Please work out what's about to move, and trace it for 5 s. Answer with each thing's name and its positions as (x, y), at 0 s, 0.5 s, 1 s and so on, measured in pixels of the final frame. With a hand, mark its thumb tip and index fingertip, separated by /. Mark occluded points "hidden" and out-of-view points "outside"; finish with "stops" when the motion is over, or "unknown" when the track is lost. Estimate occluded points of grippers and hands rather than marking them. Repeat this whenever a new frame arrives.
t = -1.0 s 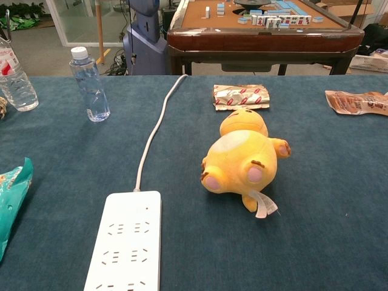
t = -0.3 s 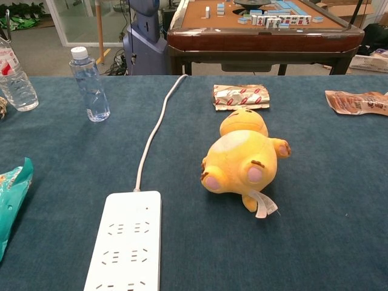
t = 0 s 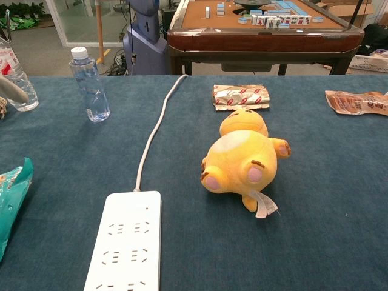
five-fingered robot hand: (0, 139)/(27, 100) (65, 199)/(109, 170) (98, 222)/(139, 193) (100, 225)/(140, 198) (98, 225)/(133, 207) (98, 218)/(131, 208) (102, 216)/(134, 208) (99, 212)/(131, 203) (88, 195)/(122, 183) outside outside

